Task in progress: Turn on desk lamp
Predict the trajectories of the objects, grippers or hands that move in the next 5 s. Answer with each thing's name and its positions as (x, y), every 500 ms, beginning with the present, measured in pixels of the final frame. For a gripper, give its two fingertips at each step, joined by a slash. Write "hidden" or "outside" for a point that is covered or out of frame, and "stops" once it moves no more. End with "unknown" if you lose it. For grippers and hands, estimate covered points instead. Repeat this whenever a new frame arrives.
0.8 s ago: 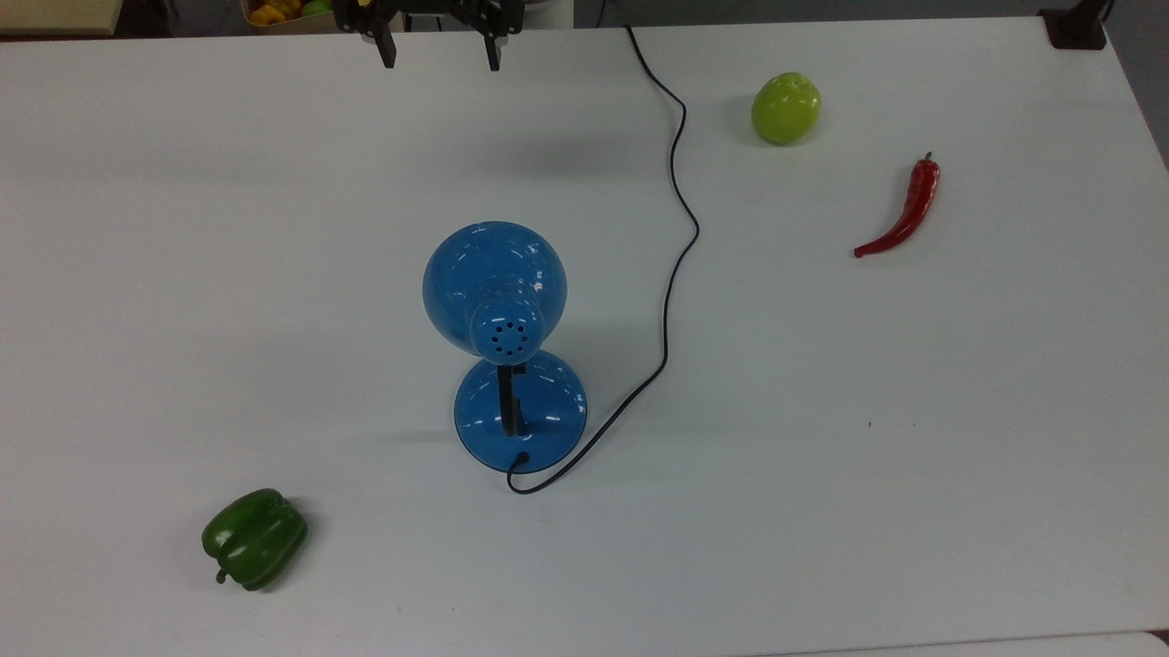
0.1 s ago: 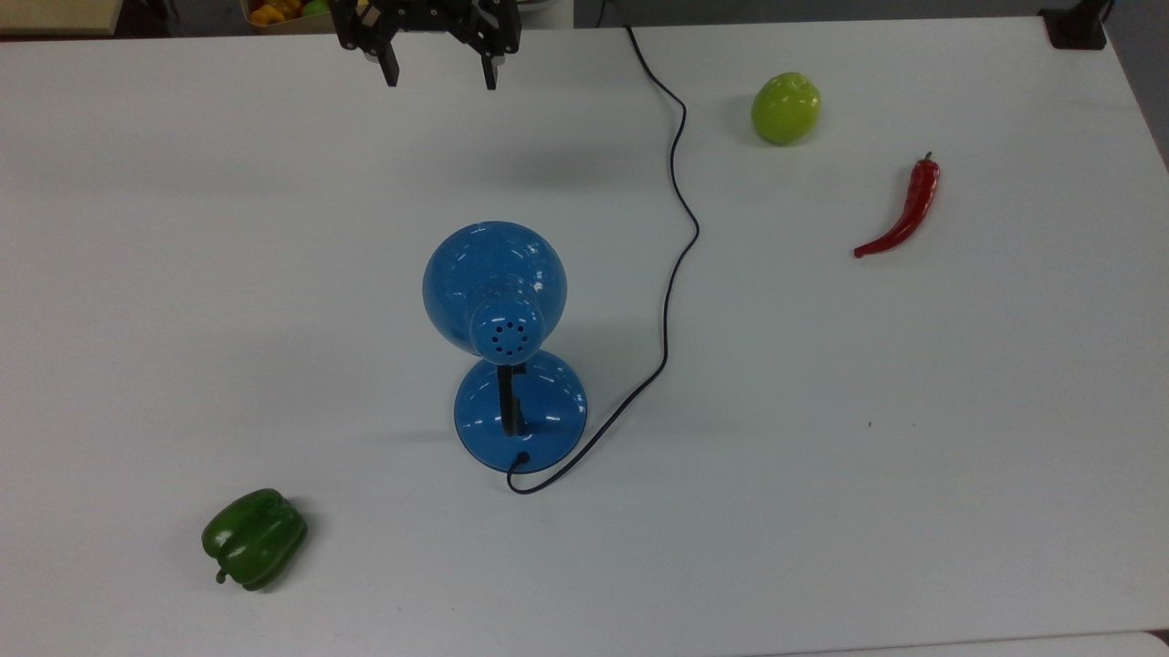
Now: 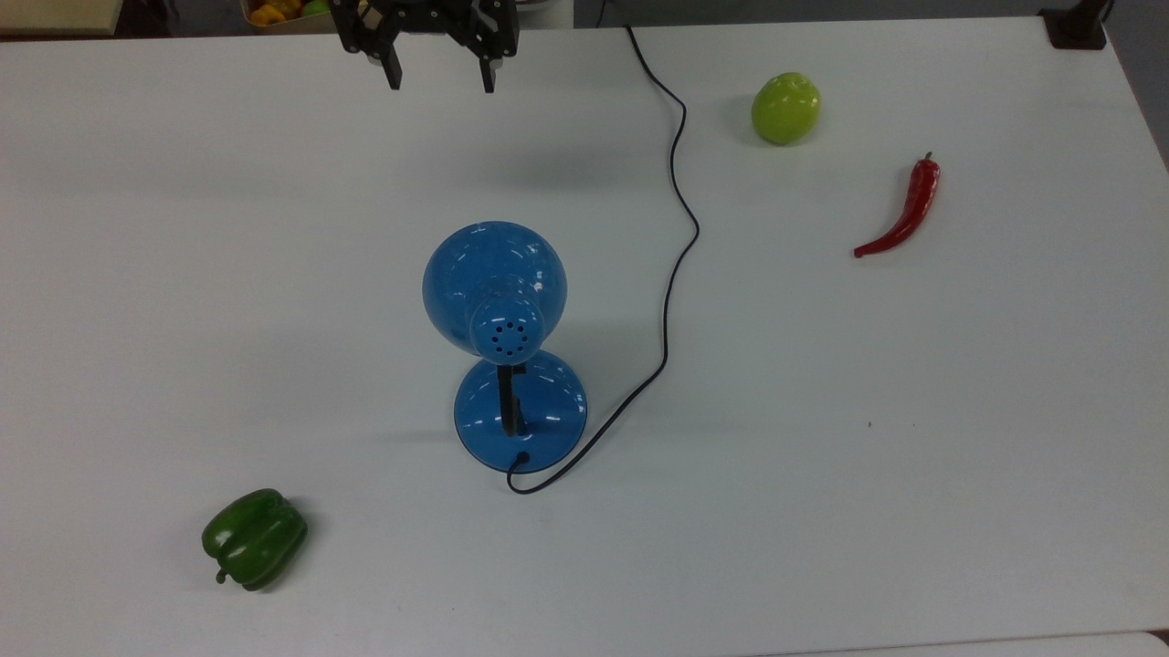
black two-finger robot gripper: (396, 88)/(490, 91) (437, 111)/(449, 111) (452, 146)/(461, 146) (472, 209)/(481, 209) (491, 281)/(500, 281) (504, 334)/(513, 334) (504, 352)/(513, 352) (509, 365)/(518, 365) (511, 372)/(521, 372) stops

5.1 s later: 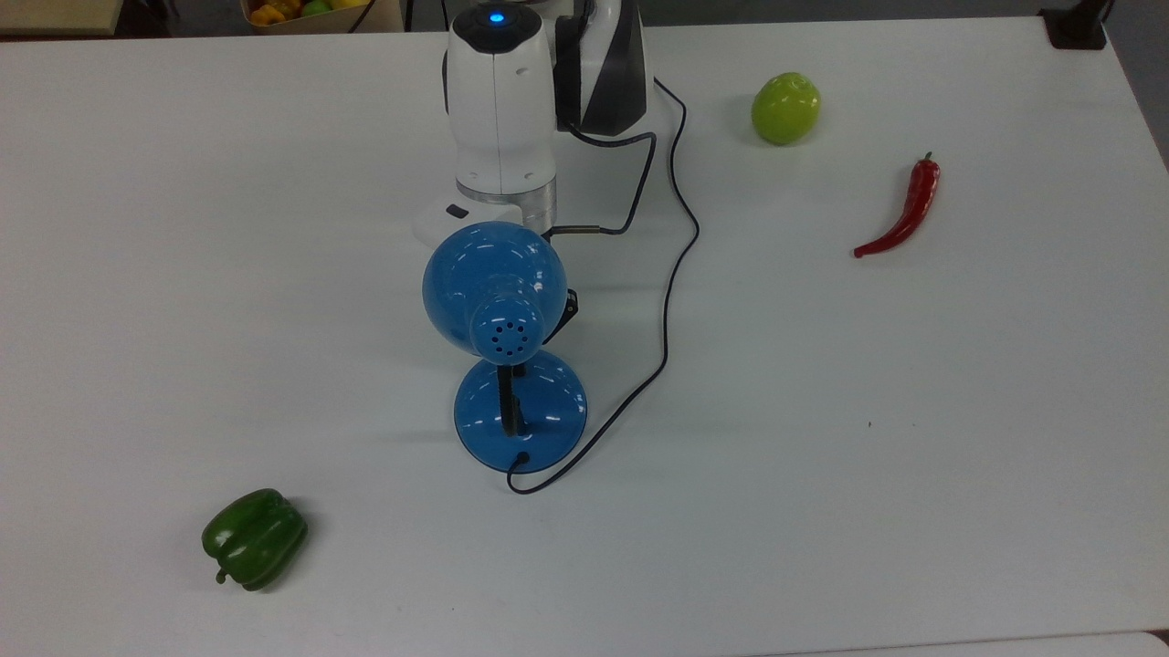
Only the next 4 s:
black two-finger robot gripper: (511, 376)/(521, 376) (511, 376)/(521, 376) (512, 377)/(522, 377) (510, 368)/(525, 368) (493, 312)/(540, 310) (468, 233)/(557, 230) (457, 120)/(555, 114) (439, 33)/(531, 33) (442, 34)/(550, 33)

